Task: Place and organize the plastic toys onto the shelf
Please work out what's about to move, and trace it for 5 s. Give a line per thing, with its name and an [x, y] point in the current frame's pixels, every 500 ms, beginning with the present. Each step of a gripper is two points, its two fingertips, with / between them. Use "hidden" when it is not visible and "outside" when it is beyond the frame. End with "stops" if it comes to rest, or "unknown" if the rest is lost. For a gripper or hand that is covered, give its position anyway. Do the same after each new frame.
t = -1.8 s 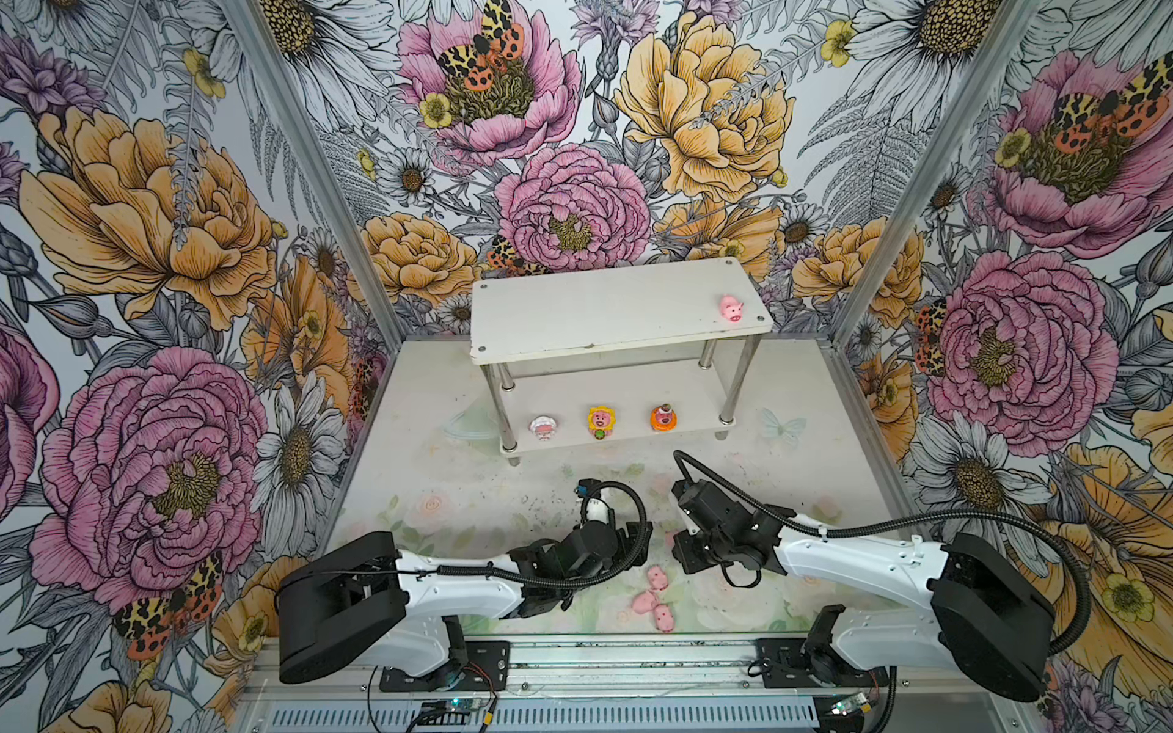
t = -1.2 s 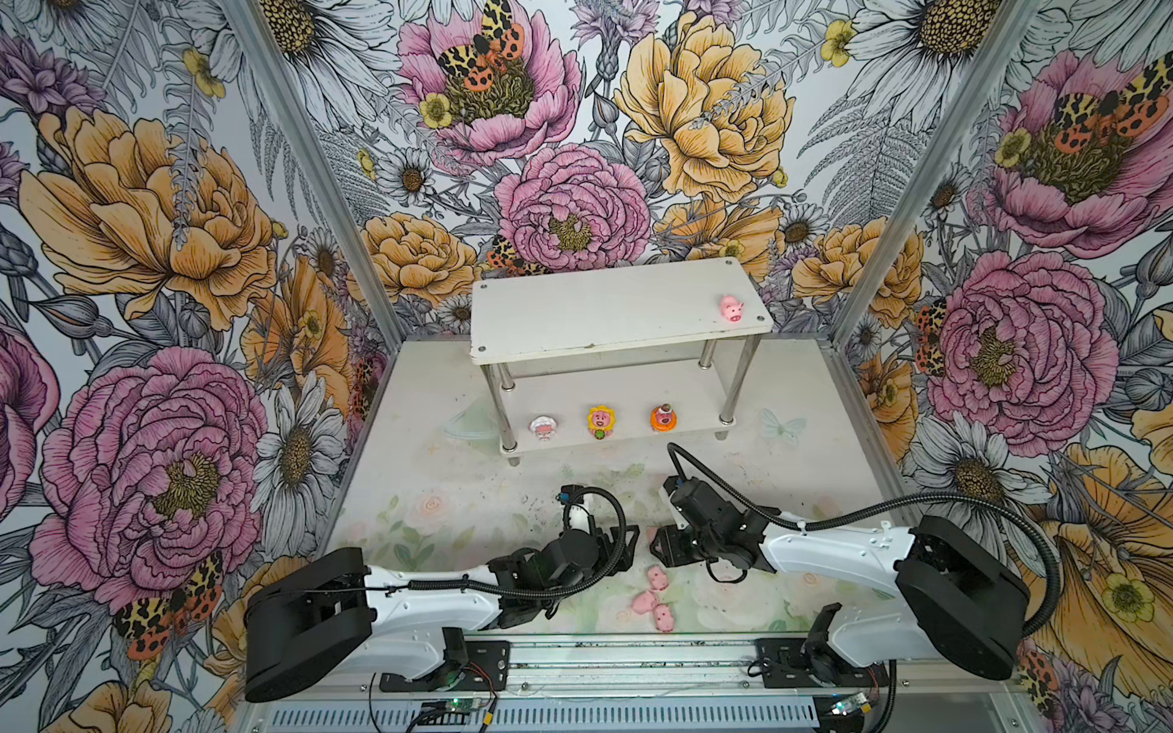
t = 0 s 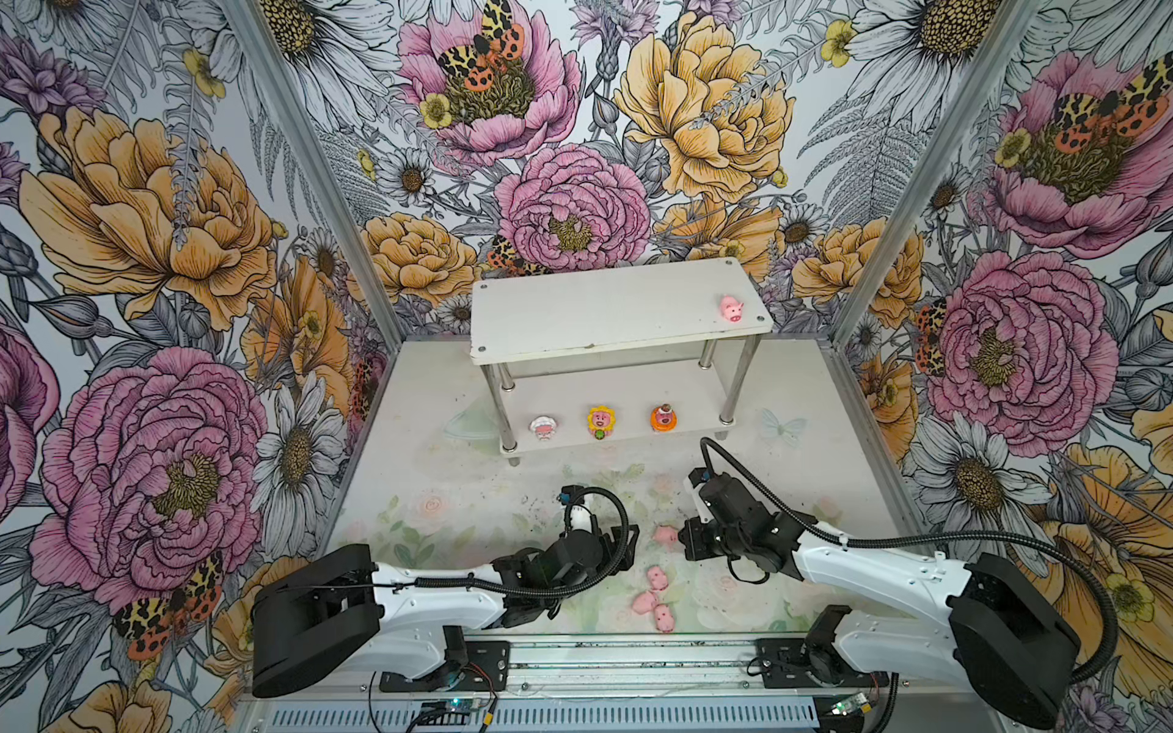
pink toy pig: [665, 535] [663, 533] [647, 511] [648, 509] [649, 506] [634, 502] [644, 514] [651, 516] [661, 512] stops
robot's left gripper: [603, 532]/[638, 530] [603, 532]/[638, 530] [601, 532]/[636, 530] [590, 531]/[624, 528] [587, 532]/[622, 528] [586, 533]/[621, 529] [583, 531]/[617, 527] [577, 532]/[611, 527] [575, 535]/[609, 530] [581, 535]/[616, 530] [593, 534]/[629, 530]
robot's right gripper: [679, 537]/[680, 537] [669, 532]/[670, 532] [656, 503]/[657, 503] [652, 492]/[666, 489] [645, 512]/[670, 503] [633, 505]/[640, 503] [648, 515]/[652, 515] [658, 519]/[666, 520] [668, 508]/[689, 511] [687, 503]/[696, 503] [662, 492]/[663, 492]

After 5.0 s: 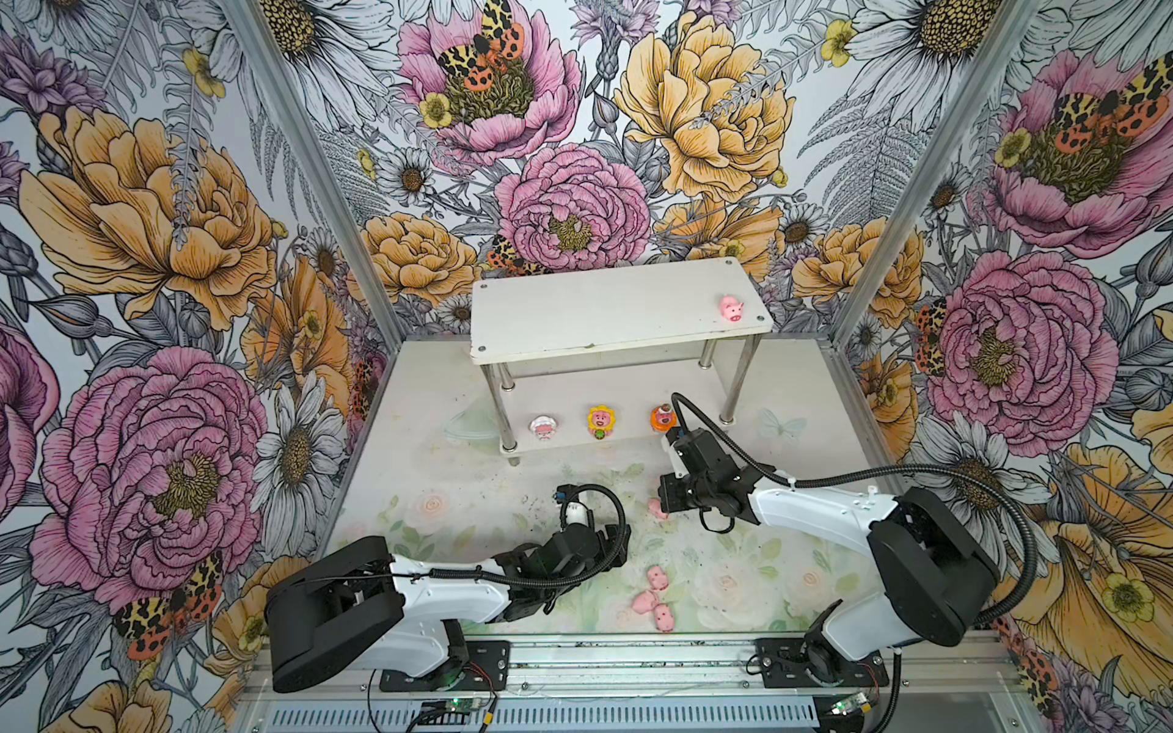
pink toy pig: [658, 508] hidden hidden hidden [654, 506] [654, 506] hidden [645, 531] [645, 531] [645, 531] hidden
robot's left gripper: [593, 534]/[630, 530] [595, 532]/[630, 528] [595, 532]/[631, 529] [598, 535]/[633, 532] [600, 535]/[635, 531] [600, 534]/[636, 531] [606, 536]/[642, 533] [623, 535]/[645, 536] [631, 551]/[644, 552] [635, 547]/[649, 548] [624, 542]/[647, 542]
robot's right gripper: [660, 492]/[661, 492] [639, 511]/[639, 511] [644, 520]/[645, 520] [651, 499]/[652, 499] [659, 492]/[660, 492] [657, 495]/[658, 495] [644, 516]/[645, 515] [654, 506]/[655, 506] [643, 506]/[643, 506] [653, 524]/[653, 524] [642, 545]/[642, 544]

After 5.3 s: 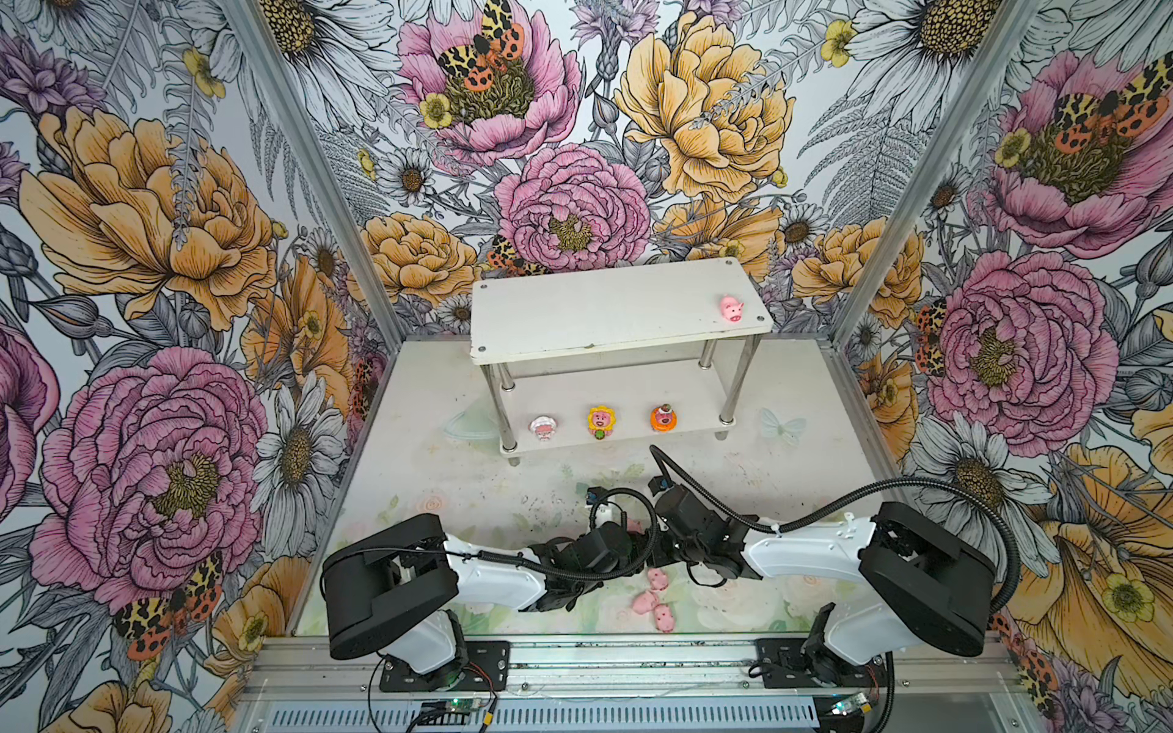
robot's left gripper: [616, 542]/[647, 542] [616, 538]/[654, 538] [629, 531]/[662, 532] [626, 522]/[659, 522] [634, 523]/[654, 523] [632, 532]/[649, 531] [615, 550]/[638, 547] [628, 542]/[658, 540] [627, 546]/[652, 546] [628, 535]/[644, 534] [625, 523]/[654, 517]
robot's right gripper: [642, 543]/[642, 543] [675, 527]/[676, 527] [683, 532]/[685, 532] [688, 529]/[689, 529] stops

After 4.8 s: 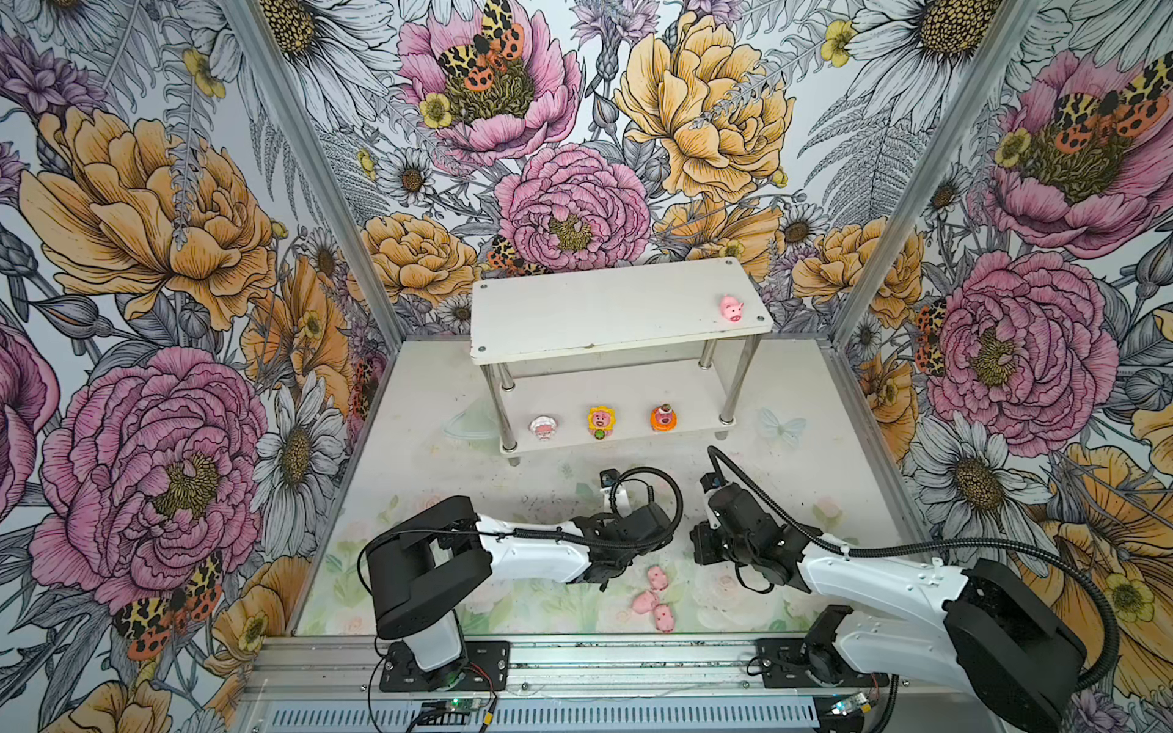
robot's left gripper: [628, 524]/[645, 520] [610, 520]/[645, 510] [560, 525]/[595, 515] [533, 540]/[566, 529] [526, 541]/[556, 529] [526, 536]/[554, 525] [526, 541]/[554, 530] [525, 543]/[554, 531] [525, 546]/[554, 535] [530, 542]/[560, 530] [550, 529]/[582, 520]
robot's right gripper: [692, 535]/[693, 535] [688, 535]/[694, 535] [651, 533]/[671, 528] [641, 533]/[661, 529] [623, 521]/[641, 518] [637, 521]/[651, 519] [643, 513]/[662, 510] [627, 498]/[628, 498] [645, 496]/[646, 496] [652, 495]/[661, 493] [632, 520]/[658, 516]

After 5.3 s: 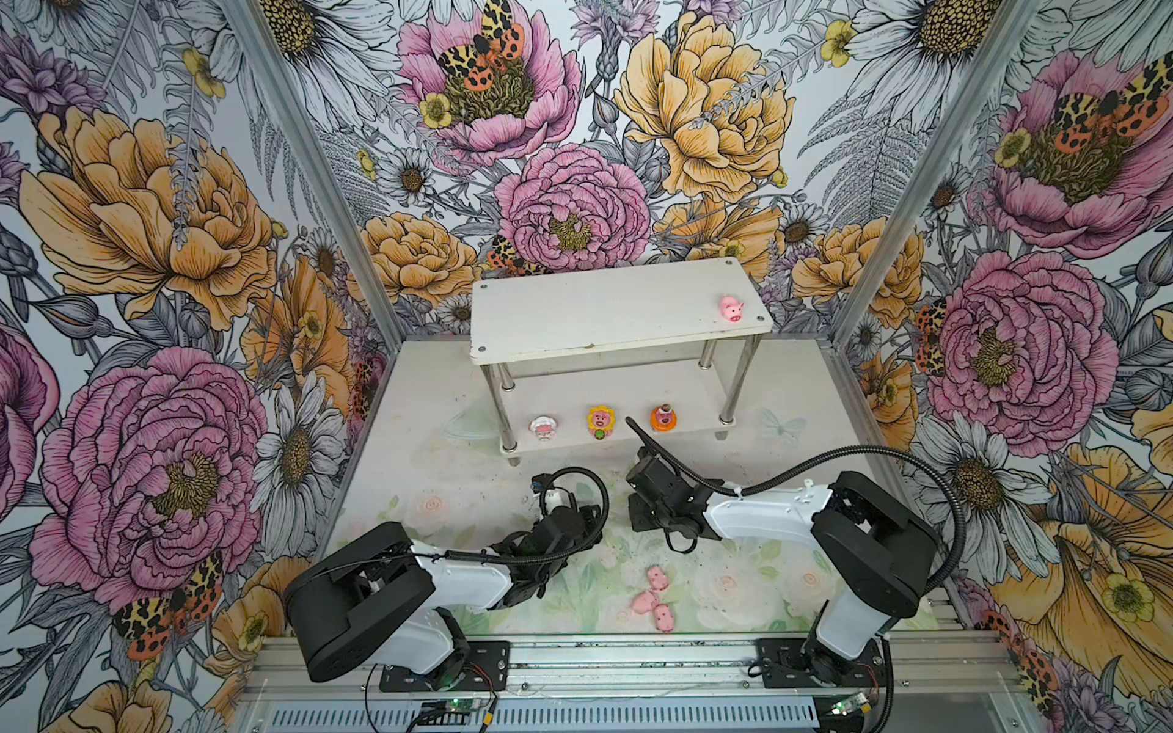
robot's left gripper: [570, 519]/[600, 511] [570, 520]/[599, 512] [563, 528]/[592, 520] [550, 530]/[580, 522] [541, 531]/[571, 522] [539, 533]/[570, 524] [538, 536]/[569, 527] [548, 528]/[579, 519] stops
robot's right gripper: [632, 508]/[647, 506] [649, 493]/[652, 492] [689, 409]/[692, 407] [699, 294]/[702, 293] [677, 306]/[680, 305] [679, 321]/[682, 320] [677, 323]/[685, 320] [666, 320]/[686, 312] [662, 319]/[688, 310] stops

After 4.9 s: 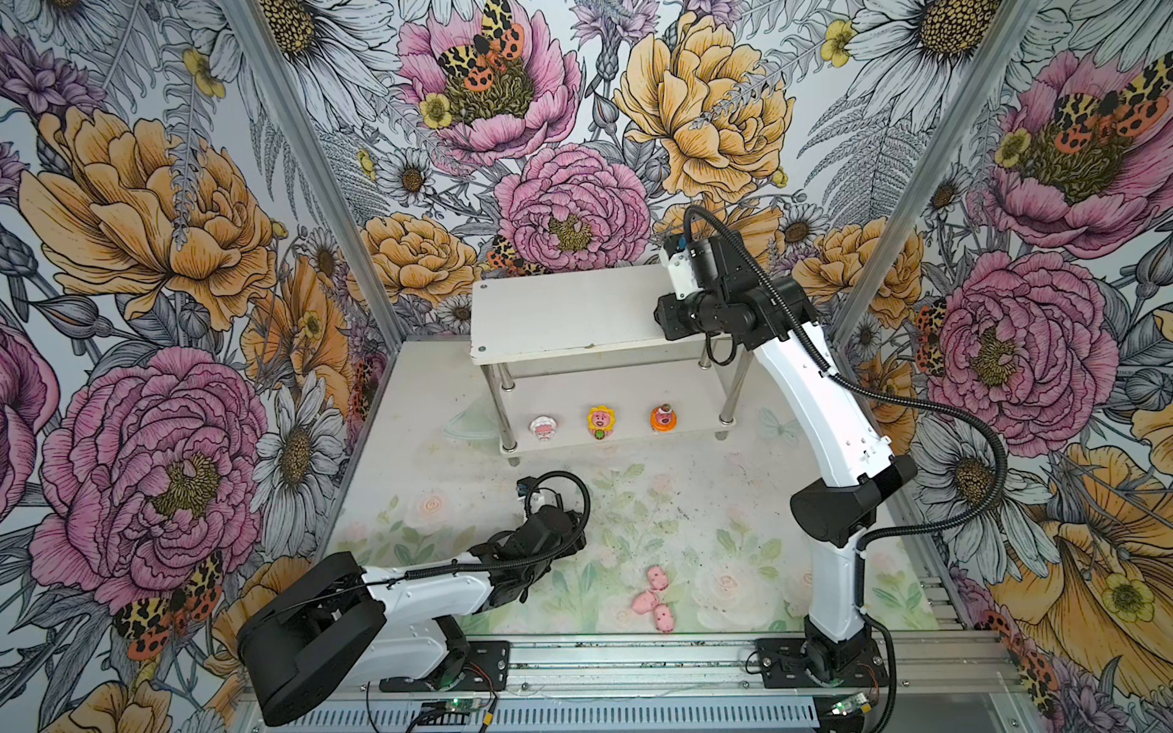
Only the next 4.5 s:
pink toy pig: [656, 577] [656, 577] [656, 577] [656, 577] [656, 577] [652, 565] [646, 550] [629, 538] [618, 545] [616, 546]
robot's left gripper: [551, 526]/[582, 517] [550, 526]/[580, 517] [525, 522]/[554, 511] [519, 544]/[546, 534] [535, 548]/[562, 542] [552, 547]/[580, 542] [558, 543]/[587, 538] stops
robot's right gripper: [660, 314]/[676, 309] [660, 316]/[685, 310] [694, 327]/[724, 321] [697, 425]/[720, 418] [669, 589]/[686, 574] [652, 587]/[666, 578] [649, 550]/[650, 550] [626, 554]/[628, 554] [644, 532]/[658, 534] [642, 537]/[643, 536]

